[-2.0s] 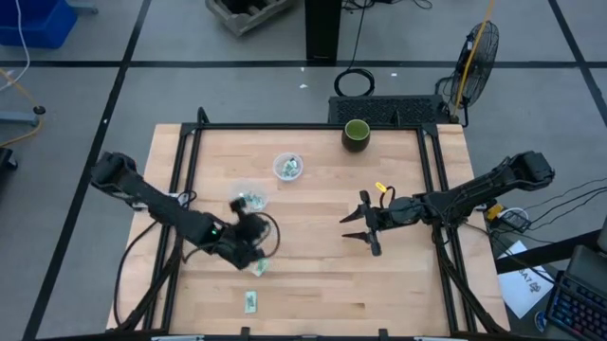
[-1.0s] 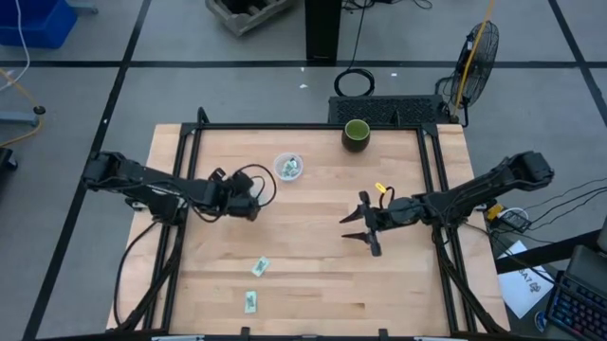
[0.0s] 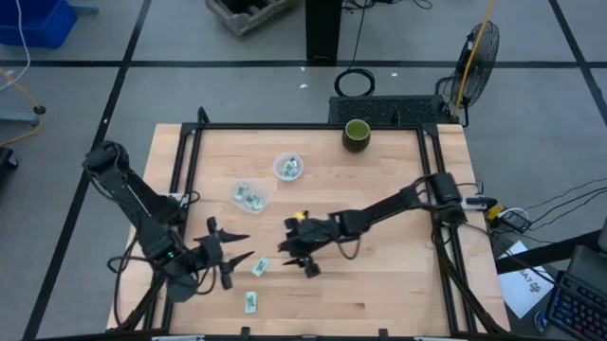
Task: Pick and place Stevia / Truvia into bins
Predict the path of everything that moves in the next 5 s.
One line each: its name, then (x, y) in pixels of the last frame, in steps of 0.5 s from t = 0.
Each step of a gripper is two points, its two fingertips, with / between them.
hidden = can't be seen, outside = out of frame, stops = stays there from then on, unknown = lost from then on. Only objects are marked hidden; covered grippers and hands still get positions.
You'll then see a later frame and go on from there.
green and white sweetener packet: (260, 266) (260, 266) (259, 264) (259, 255) (268, 228) (281, 190) (290, 168) stops
robot's left gripper: (251, 236)/(256, 251) (245, 241)/(249, 257) (245, 240)/(249, 256) (245, 240)/(249, 256) (245, 240)/(249, 256) (245, 241)/(249, 257) (246, 243)/(250, 258) (254, 252)/(256, 267) (252, 270)/(254, 284) (253, 286)/(255, 299) (253, 287)/(255, 300)
robot's right gripper: (284, 263)/(280, 251) (268, 267)/(262, 255) (266, 265)/(262, 255) (264, 255)/(263, 252) (272, 223)/(271, 221) (284, 170)/(284, 167) (293, 163)/(294, 157) (288, 192)/(287, 180) (307, 256)/(300, 242) (324, 261)/(320, 245) (322, 259)/(319, 244)

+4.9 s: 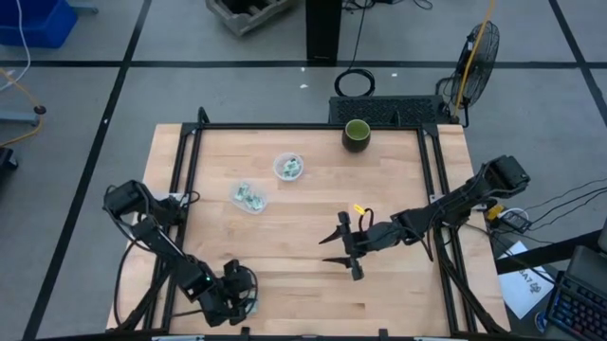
green and white sweetener packet: (250, 301) (249, 301) (244, 300) (242, 299) (246, 284) (249, 236) (251, 203) hidden hidden (246, 196) (246, 196)
robot's left gripper: (253, 288)/(256, 301) (249, 289)/(249, 303) (243, 291)/(243, 298) (244, 291)/(244, 292) (254, 278)/(254, 278) (255, 220)/(255, 220) (244, 183)/(245, 183) (257, 184)/(259, 187) (283, 237)/(284, 241) (274, 255)/(272, 260) (245, 248)/(243, 252)
robot's right gripper: (322, 259)/(319, 244) (322, 259)/(318, 244) (321, 258)/(318, 242) (321, 258)/(318, 242) (321, 258)/(318, 242) (321, 258)/(318, 242) (321, 258)/(318, 243) (321, 258)/(318, 243) (324, 249)/(323, 247) (353, 240)/(353, 240) (375, 239)/(375, 239)

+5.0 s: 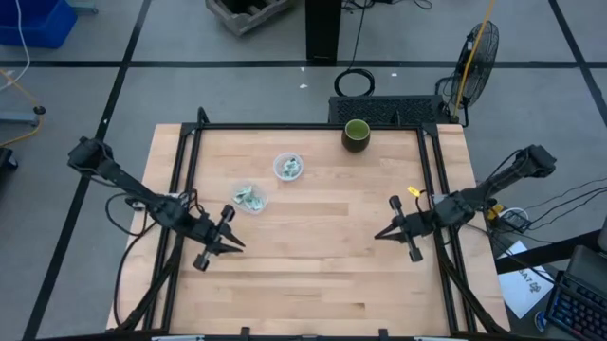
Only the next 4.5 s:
robot's left gripper: (245, 248)/(243, 252) (239, 232)/(237, 236) (235, 221)/(233, 225) (235, 213)/(234, 217) (231, 215)/(229, 219) (233, 207)/(232, 211) stops
robot's right gripper: (375, 239)/(375, 239) (376, 221)/(376, 221) (378, 207)/(378, 207) (378, 203)/(378, 203) (375, 195)/(375, 195) (378, 199)/(378, 199) stops

